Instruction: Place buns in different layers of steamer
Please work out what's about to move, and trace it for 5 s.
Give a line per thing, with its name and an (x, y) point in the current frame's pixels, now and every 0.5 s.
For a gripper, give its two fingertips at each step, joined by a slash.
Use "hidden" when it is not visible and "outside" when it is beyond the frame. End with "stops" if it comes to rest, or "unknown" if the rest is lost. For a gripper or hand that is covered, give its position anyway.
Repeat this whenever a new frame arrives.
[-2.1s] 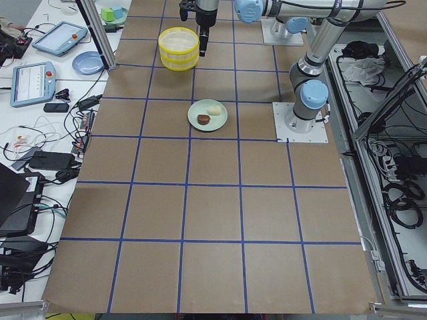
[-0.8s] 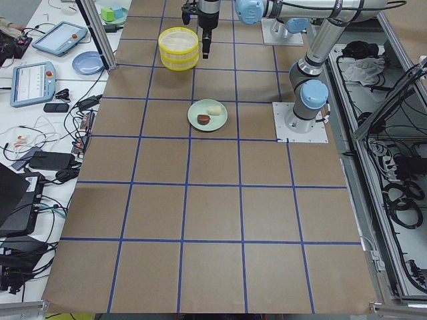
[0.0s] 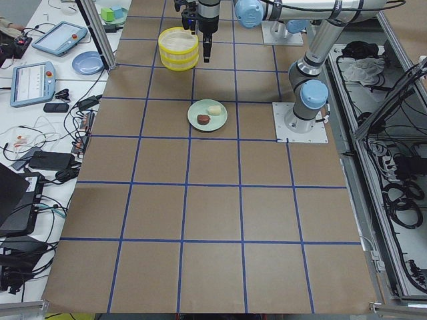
yellow steamer layer with white liner: (178, 43) (183, 34) (188, 25) (192, 17) (196, 10) (201, 2) (203, 0) stops
white bun: (214, 110) (214, 110) (214, 110) (214, 110) (214, 110) (214, 110) (208, 102) (199, 89) (190, 76) hidden hidden
robot's left gripper: (206, 62)/(207, 49) (209, 82)/(208, 68) (207, 99)/(206, 85) (210, 109)/(209, 95) (213, 115)/(212, 101) (215, 117)/(214, 103) (214, 113)/(213, 109) (201, 104)/(201, 102) (189, 79)/(189, 78) (185, 56)/(184, 54) (185, 48)/(185, 47)
robot's right gripper: (194, 35)/(194, 25) (189, 40)/(189, 34) (188, 29)/(188, 28) (194, 3)/(195, 2) outside outside stops

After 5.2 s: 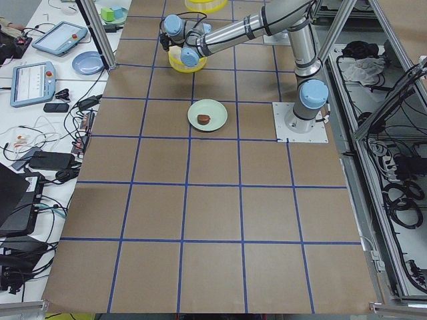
yellow steamer layer with white liner: (206, 0) (206, 0) (206, 0) (207, 0) (208, 1) (202, 13) (193, 28) (187, 39) (187, 42) stops
brown bun: (204, 119) (204, 119) (204, 119) (204, 119) (204, 119) (204, 119) (204, 119) (204, 119) (204, 119) (202, 108) (197, 88)
robot's left gripper: (185, 48)/(185, 47) (186, 51)/(184, 43) (186, 52)/(182, 37) (182, 66)/(180, 51) (183, 90)/(185, 76) (194, 115)/(199, 100) (203, 121)/(206, 106) (201, 124)/(203, 108) (202, 124)/(204, 111) (203, 119)/(203, 115) (195, 102)/(195, 100)
robot's right gripper: outside outside outside outside outside outside (193, 17)/(194, 16) (188, 32)/(188, 31) stops

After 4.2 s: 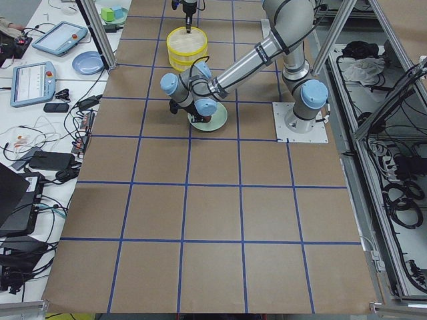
brown bun: (205, 119) (200, 99) (195, 79) (191, 60) (188, 42) (184, 33) (182, 34) (182, 34) (182, 34) hidden hidden
robot's left gripper: (204, 121)/(205, 116) (200, 114)/(200, 112) (192, 90)/(192, 89) (191, 63)/(190, 62) (188, 43)/(187, 41) (190, 33)/(189, 31) (187, 33)/(186, 31) (186, 36)/(183, 26) (184, 37)/(179, 21) (182, 55)/(179, 39) (186, 70)/(188, 57)
robot's right gripper: (188, 34)/(189, 34) (189, 35)/(189, 34) (188, 30)/(188, 26) (193, 7)/outside outside stops

